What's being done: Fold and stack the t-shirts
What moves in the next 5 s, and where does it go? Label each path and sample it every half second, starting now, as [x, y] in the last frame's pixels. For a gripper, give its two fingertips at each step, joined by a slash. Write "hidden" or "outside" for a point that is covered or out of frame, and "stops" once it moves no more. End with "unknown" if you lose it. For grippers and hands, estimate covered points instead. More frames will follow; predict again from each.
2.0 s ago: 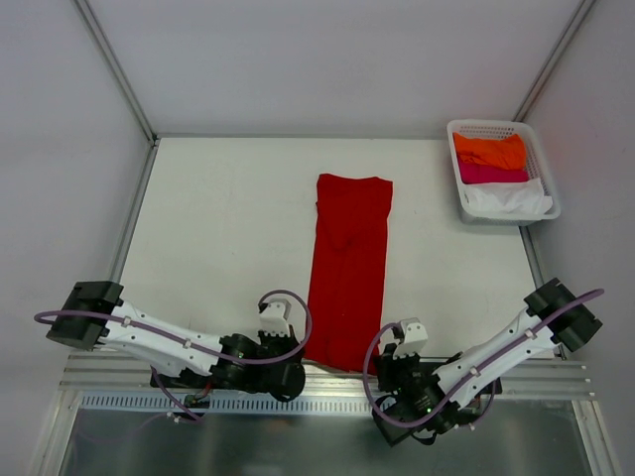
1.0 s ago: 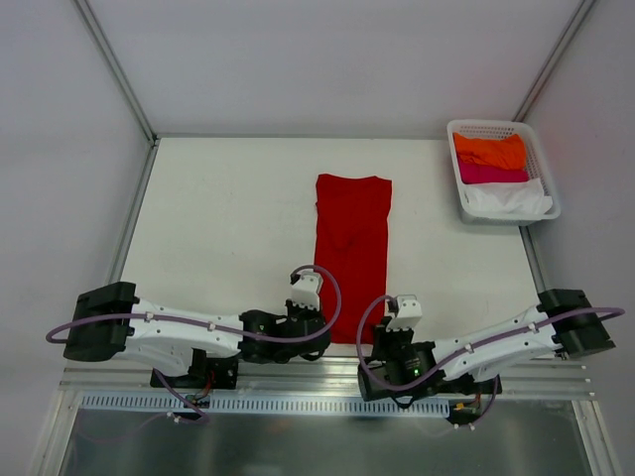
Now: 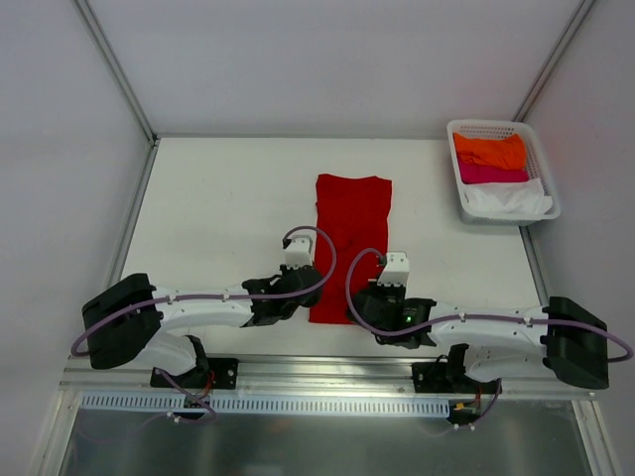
robot's left gripper: [314, 281]/[315, 281] [321, 260]/[322, 260] [303, 255]/[335, 257] [315, 242]/[316, 242] [308, 279]/[309, 279] [316, 283]/[317, 283] [315, 291]/[315, 291] [311, 286]/[312, 286] [330, 276]/[330, 276] [331, 259]/[332, 260] [327, 255]/[327, 255]
robot's right gripper: [380, 287]/[380, 287] [380, 274]/[380, 274] [363, 260]/[392, 259] [367, 239]/[368, 239] [355, 280]/[355, 280] [347, 271]/[347, 271] [353, 251]/[353, 251] [362, 233]/[362, 233] [368, 251]/[368, 251] [363, 265]/[363, 265] [365, 256]/[365, 256]

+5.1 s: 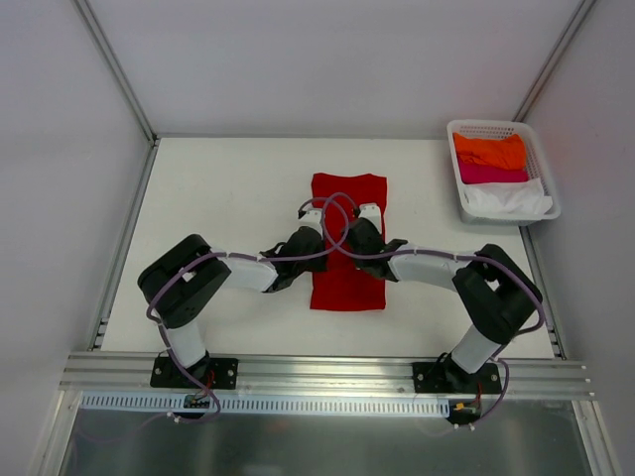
robot's left gripper: [326, 255]/[327, 255] [321, 251]/[322, 251] [318, 252]/[319, 252] [302, 236]/[318, 237] [284, 304]/[310, 307] [296, 306]/[319, 308] [311, 301]/[332, 302] [307, 301]/[329, 302] [312, 298]/[333, 299] stops
robot's right gripper: [366, 255]/[366, 255] [375, 245]/[375, 245] [373, 241]/[373, 241] [382, 221]/[387, 220] [378, 291]/[402, 290] [376, 294]/[399, 296] [374, 298]/[398, 301] [364, 290]/[387, 293] [370, 293]/[394, 295] stops

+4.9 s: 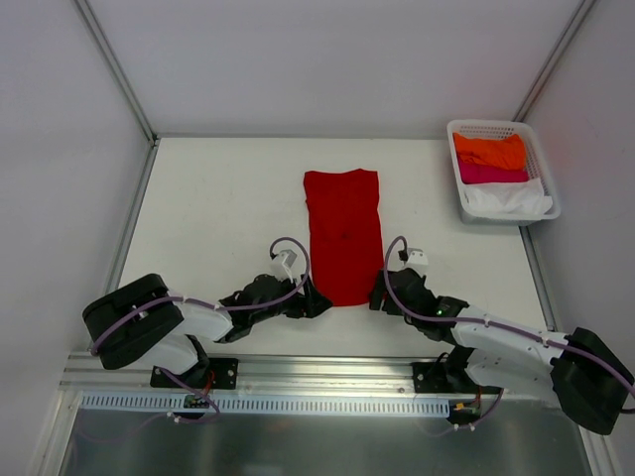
red t-shirt: [345, 238] [345, 238] [346, 244] [346, 252] [347, 245] [347, 239] [348, 228] [349, 218] [349, 207] [348, 199] [345, 192]
robot's left gripper: [313, 300]/[331, 301] [316, 303]/[324, 303] [319, 305]/[319, 305] [308, 320]/[308, 320] [305, 306]/[306, 306] [309, 264]/[310, 264] [312, 226]/[313, 226] [320, 195]/[321, 195] [319, 183]/[320, 183] [310, 176]/[317, 176] [293, 173]/[323, 172]
robot's right gripper: [369, 295]/[393, 297] [376, 295]/[383, 296] [375, 297]/[376, 297] [372, 322]/[372, 322] [371, 303]/[371, 303] [374, 274]/[375, 274] [369, 237]/[370, 237] [373, 210]/[373, 210] [372, 192]/[373, 192] [363, 173]/[369, 173] [353, 156]/[372, 156]

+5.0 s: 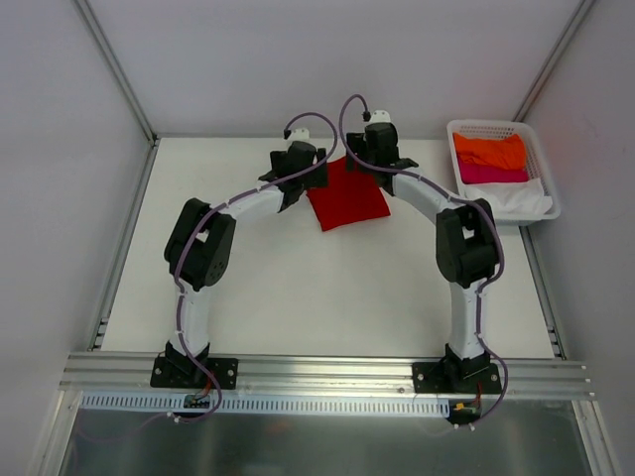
red t-shirt: [345, 192] [344, 192] [341, 201] [336, 230] [333, 253] stops
robot's left gripper: [290, 176]/[321, 174] [339, 175]/[339, 175] [334, 211]/[335, 210] [331, 250]/[331, 250] [306, 240]/[318, 240] [287, 199]/[319, 191] [279, 234]/[308, 221] [286, 234]/[314, 221] [291, 242]/[318, 229] [295, 247]/[322, 235] [296, 244]/[319, 234]
robot's right gripper: [350, 160]/[374, 159] [361, 171]/[361, 171] [356, 205]/[356, 205] [345, 240]/[345, 240] [337, 222]/[339, 222] [353, 188]/[374, 185] [351, 221]/[371, 219] [353, 231]/[373, 228] [353, 233]/[372, 231] [350, 232]/[368, 230] [349, 234]/[364, 232]

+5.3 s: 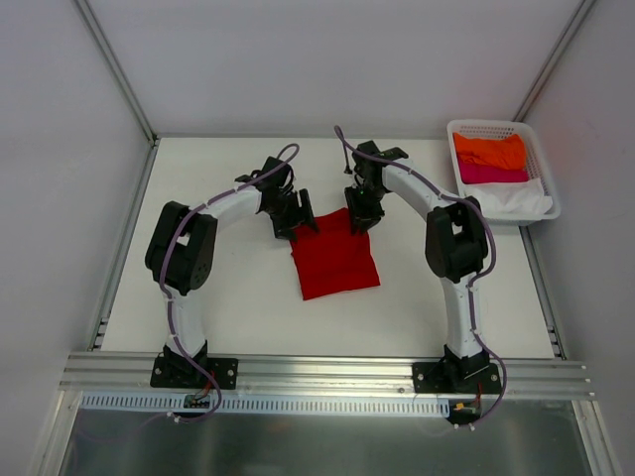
red t-shirt: [333, 253] [333, 252] [332, 249] [330, 242] [322, 235] [317, 230] [316, 229] [316, 229] [315, 233] [316, 238] [318, 239]
robot's left gripper: [300, 239]/[319, 231] [309, 236]/[310, 236] [300, 230]/[301, 229] [293, 230]/[294, 229] [285, 225]/[285, 225] [252, 230]/[282, 218] [280, 189]/[280, 189] [311, 211]/[311, 210] [310, 228]/[311, 227] [295, 243]/[295, 242] [290, 217]/[290, 217]
robot's right gripper: [354, 234]/[360, 233] [358, 235]/[358, 235] [358, 225]/[358, 225] [358, 207]/[358, 207] [347, 209]/[347, 209] [334, 187]/[349, 192] [338, 183]/[338, 183] [329, 202]/[329, 202] [338, 220]/[338, 220] [339, 227]/[339, 227] [339, 217]/[339, 217]

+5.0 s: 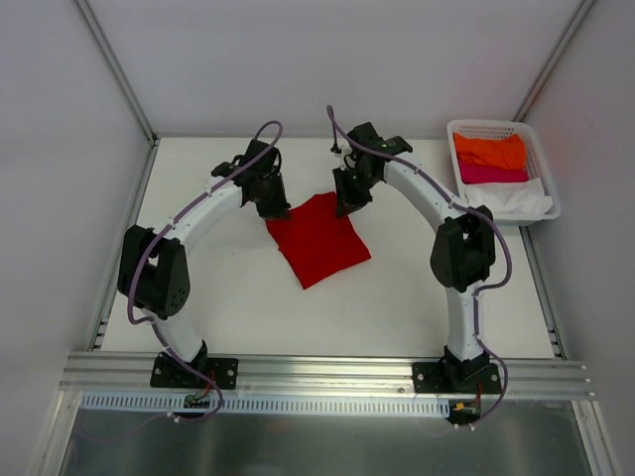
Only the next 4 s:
robot's left gripper: [289, 218]/[291, 217] [283, 243]/[313, 231] [287, 258]/[316, 245] [281, 274]/[311, 260] [286, 278]/[317, 268] [285, 270]/[317, 262] [265, 257]/[294, 243] [276, 255]/[299, 239] [276, 254]/[300, 237]
robot's right gripper: [338, 217]/[340, 216] [350, 245]/[365, 243] [355, 245]/[371, 242] [353, 244]/[368, 242] [333, 231]/[347, 231] [332, 239]/[346, 240] [353, 231]/[367, 232] [366, 239]/[380, 243] [365, 239]/[378, 244]

